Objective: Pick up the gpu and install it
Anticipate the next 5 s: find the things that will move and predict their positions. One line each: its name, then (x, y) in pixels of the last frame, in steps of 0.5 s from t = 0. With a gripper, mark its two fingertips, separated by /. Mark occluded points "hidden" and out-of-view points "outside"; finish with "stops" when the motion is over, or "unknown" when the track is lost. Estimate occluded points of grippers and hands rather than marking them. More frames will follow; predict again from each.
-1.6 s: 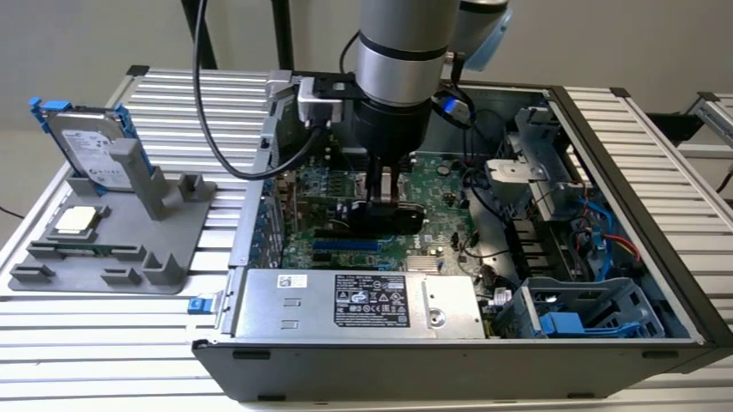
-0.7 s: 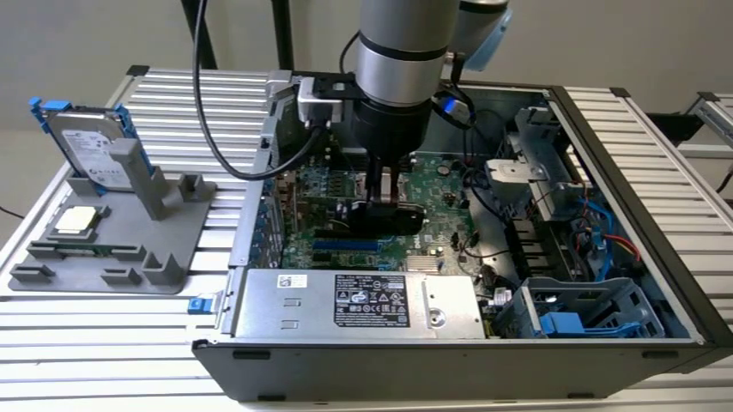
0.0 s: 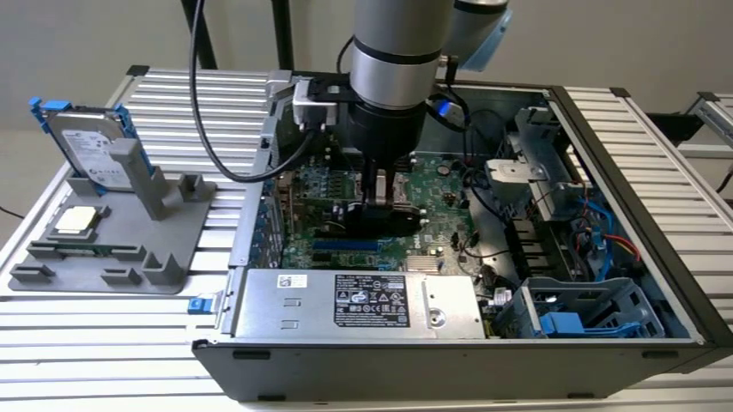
black graphics card: (361, 219) (356, 220) (352, 221) (351, 222) (350, 223) stops
gripper: (370, 218)/(370, 218) (364, 219)/(364, 219) (362, 220)/(362, 220) (361, 222)/(361, 222) (360, 223)/(360, 223) (358, 224)/(358, 224) stops

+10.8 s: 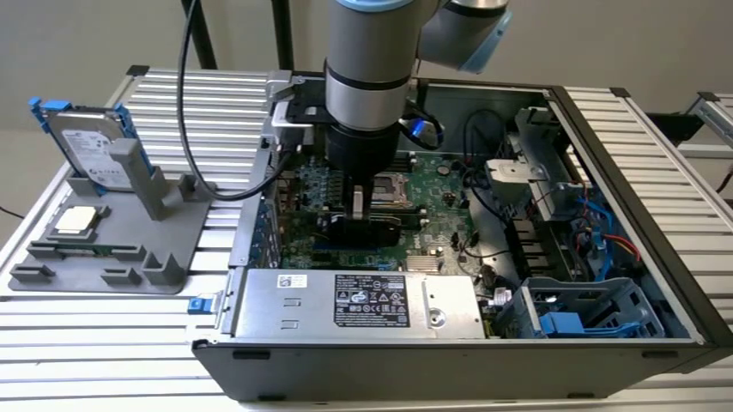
gripper: (351, 229)/(351, 229) (351, 230)/(351, 230) (351, 231)/(351, 231) (351, 232)/(351, 232) (351, 233)/(351, 233) (351, 233)/(351, 233) (350, 233)/(350, 233) (350, 235)/(350, 235) (350, 238)/(350, 238) (350, 238)/(350, 238) (351, 208)/(351, 259)

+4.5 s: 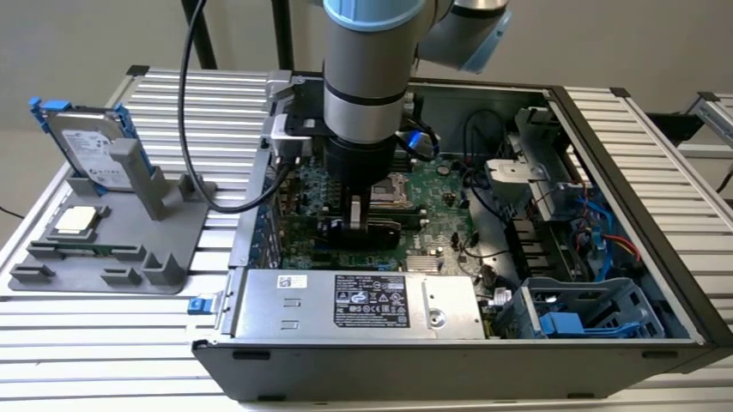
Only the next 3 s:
gripper: (350, 238)/(350, 238) (351, 208)/(351, 259) (351, 207)/(351, 258) (351, 197)/(352, 248) (352, 187)/(353, 239) (352, 218)/(352, 218) (352, 218)/(352, 218)

